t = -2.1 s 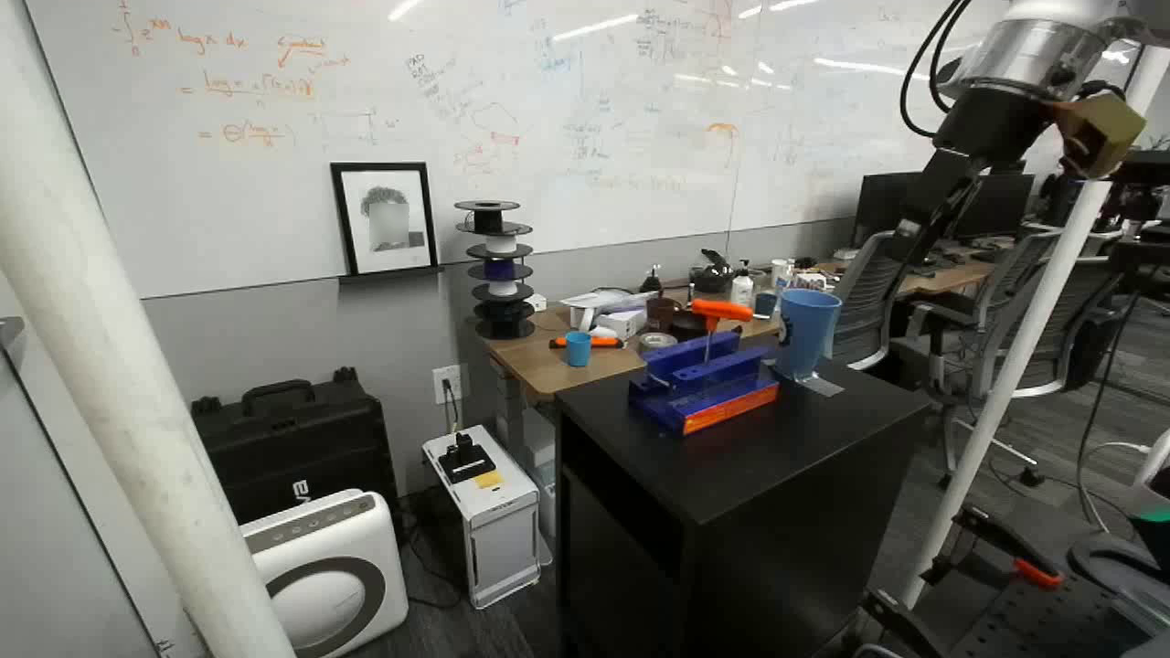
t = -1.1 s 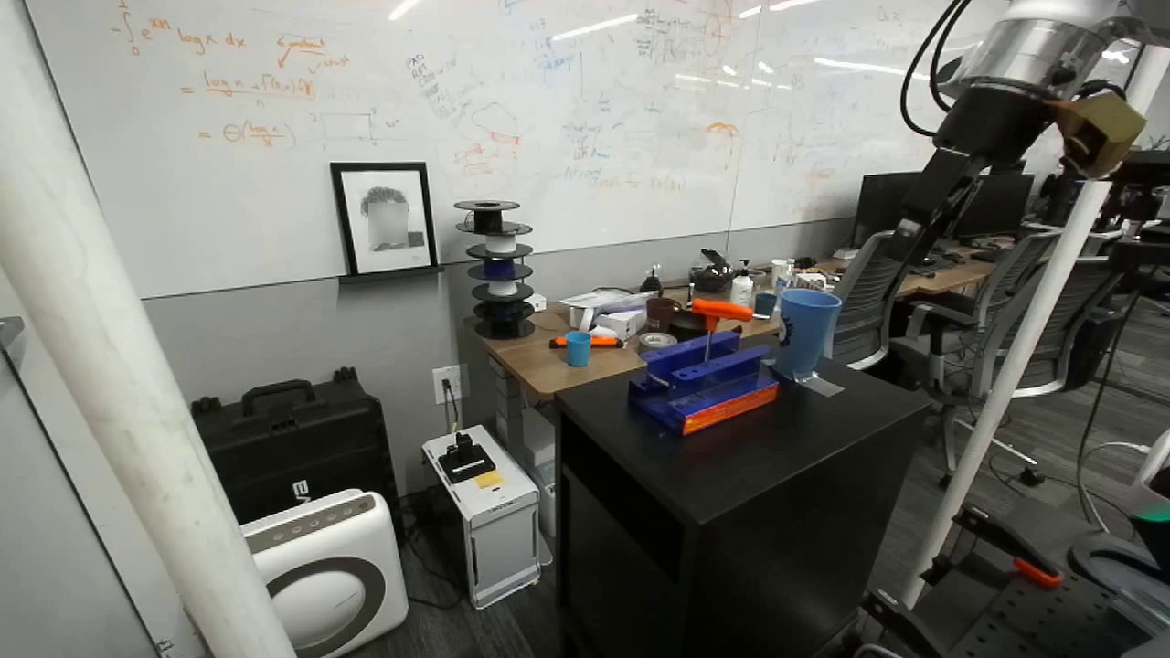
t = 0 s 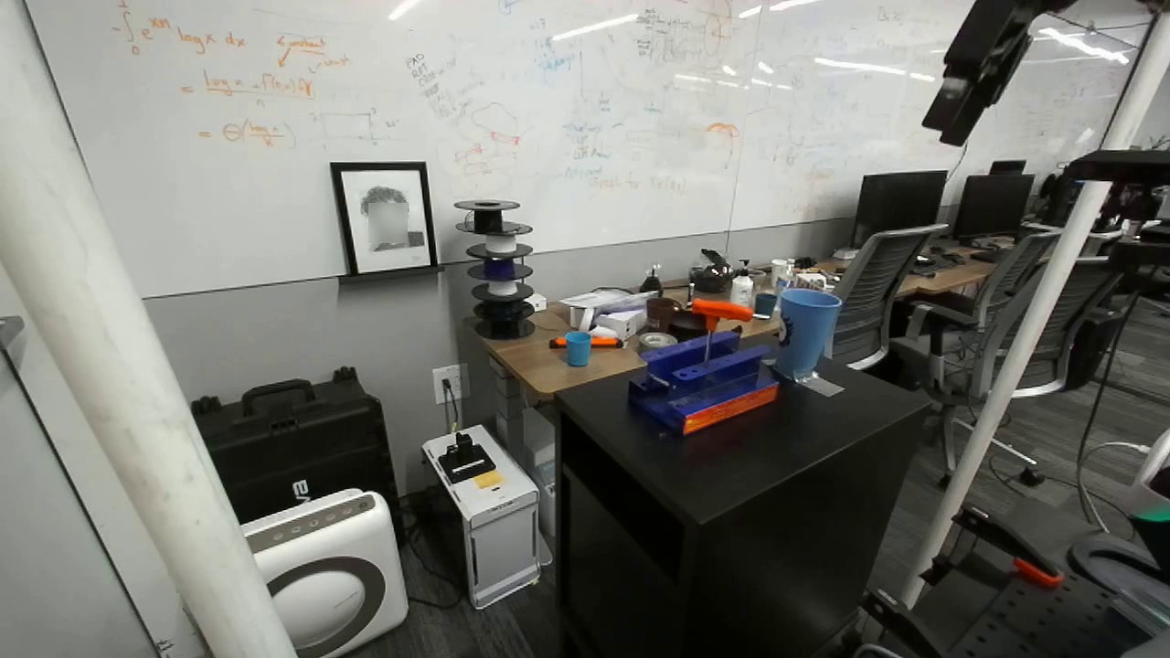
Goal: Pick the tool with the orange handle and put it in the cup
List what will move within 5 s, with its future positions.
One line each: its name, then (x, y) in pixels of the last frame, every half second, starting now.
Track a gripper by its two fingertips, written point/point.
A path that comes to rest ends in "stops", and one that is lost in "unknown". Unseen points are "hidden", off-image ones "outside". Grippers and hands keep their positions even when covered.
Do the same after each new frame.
gripper: (949, 148)/(933, 136) (955, 102)/(935, 81) (952, 102)/(931, 82) (952, 85)/(932, 60) (924, 58)/(899, 30) (924, 62)/(899, 35) (924, 63)/(899, 35) (924, 62)/(899, 35) (924, 62)/(899, 35) (924, 65)/(898, 39) (908, 93)/(880, 71)

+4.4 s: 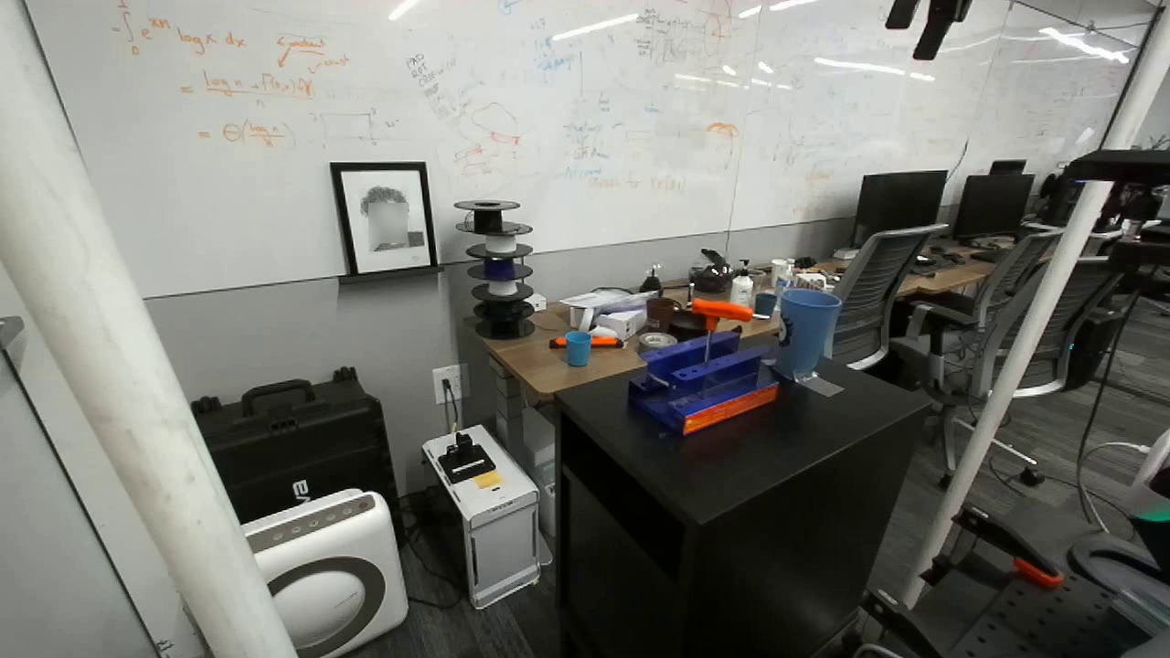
gripper: (924, 63)/(899, 36) (912, 87)/(884, 64) (899, 186)/(884, 164) (894, 203)/(880, 182) (835, 209)/(807, 201) (725, 226)/(697, 230) (693, 248)/(670, 261) (709, 288)/(687, 308) (738, 308)/(715, 332) (724, 325)/(716, 334) (722, 322)/(717, 327)

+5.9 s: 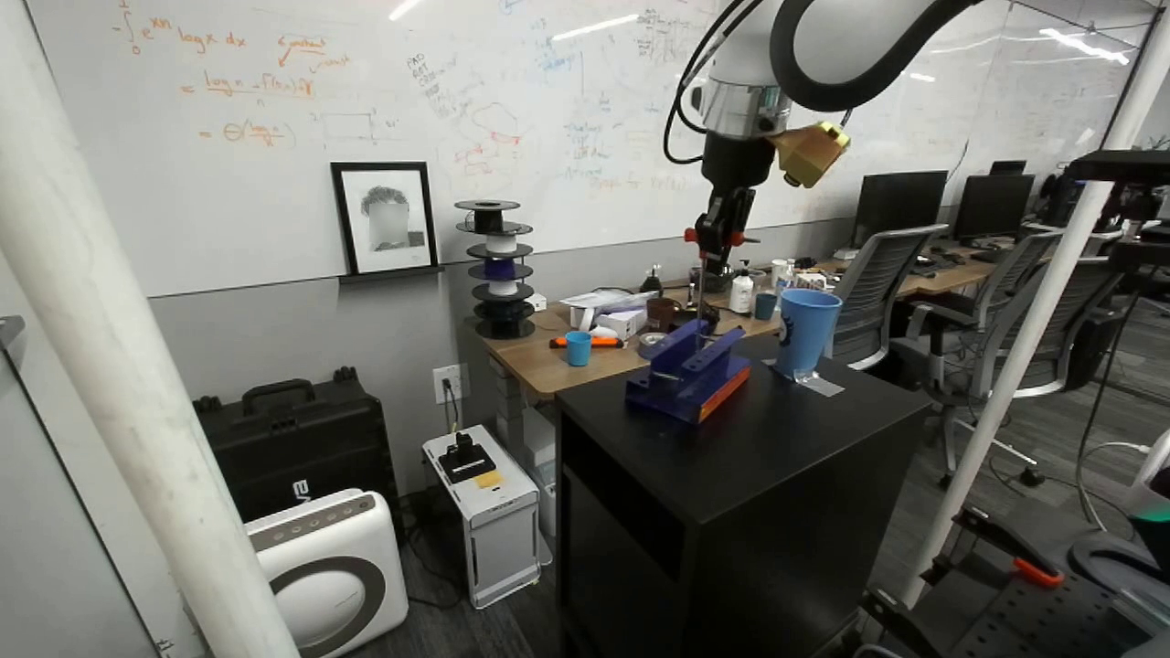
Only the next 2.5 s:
orange-handled T hex key: (709, 261) (719, 225) (790, 223) (821, 218) (826, 221) (818, 300)
gripper: (714, 271)/(712, 274) (723, 233)/(721, 236) (796, 234)/(793, 236) (829, 226)/(826, 228) (835, 225)/(830, 229) (844, 236)/(818, 255)

